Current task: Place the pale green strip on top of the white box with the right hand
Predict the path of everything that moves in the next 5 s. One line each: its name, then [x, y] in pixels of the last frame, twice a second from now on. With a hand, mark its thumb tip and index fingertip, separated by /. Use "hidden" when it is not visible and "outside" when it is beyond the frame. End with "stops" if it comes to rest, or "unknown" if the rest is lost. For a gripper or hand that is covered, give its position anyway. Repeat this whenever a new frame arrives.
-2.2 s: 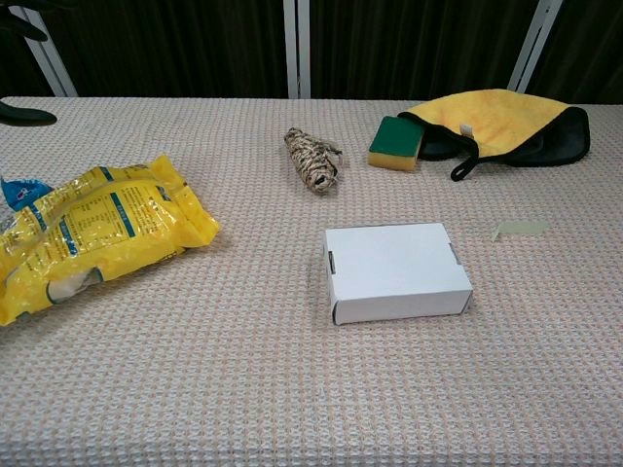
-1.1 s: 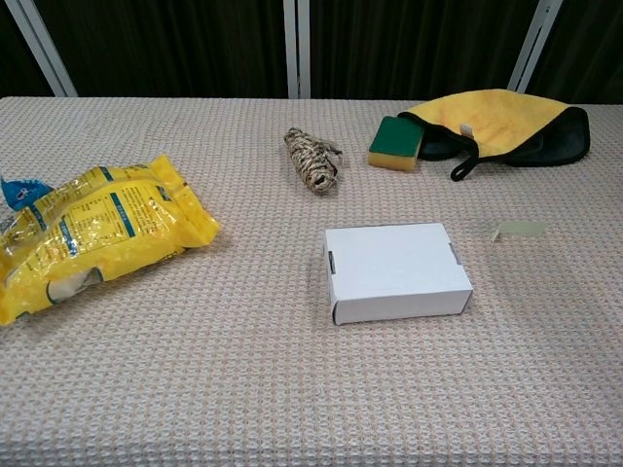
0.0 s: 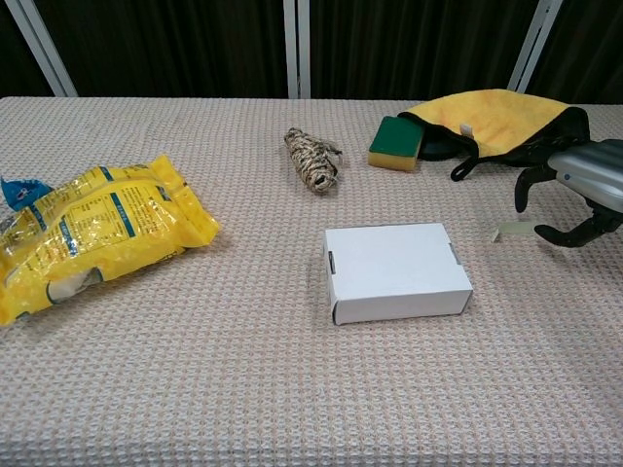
pale green strip: [519, 229] [519, 229] [519, 229] [521, 225] [507, 217] [452, 215] [445, 241] [431, 252] [423, 257] stops
right robot hand: [536, 229]/[521, 210] [526, 234]/[515, 221] [520, 230]/[515, 222] [521, 226]/[518, 219] [506, 218]/[503, 211] [452, 214]/[448, 208] [444, 241]/[439, 235] [430, 251]/[425, 246] [421, 251]/[398, 231] [418, 224]/[359, 163] [470, 159]/[402, 122]

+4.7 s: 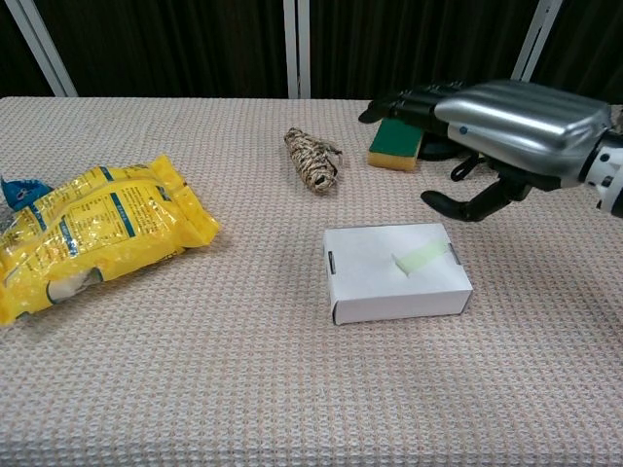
pale green strip: [421, 257] [421, 257] [421, 257] [421, 257] [421, 257] [421, 257] [414, 252] [414, 253] [413, 251] stops
right robot hand: [423, 196]/[361, 120] [510, 127]/[438, 125] [486, 215]/[401, 197] [492, 221]/[410, 212] [484, 239]/[408, 240] [477, 255]/[404, 258] [470, 267]/[401, 271] [469, 257]/[399, 263] [467, 271]/[399, 278] [466, 274]/[399, 283] [462, 267]/[395, 277]

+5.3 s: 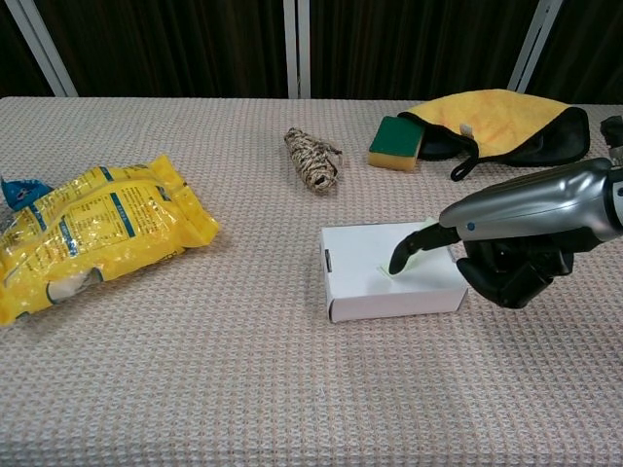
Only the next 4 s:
right robot hand: [459, 262]/[392, 272] [454, 261]/[387, 272] [450, 259]/[386, 271] [447, 258]/[384, 270] [455, 256]/[392, 268] [468, 250]/[406, 261] [483, 242]/[421, 254] [522, 172]/[452, 191] outside

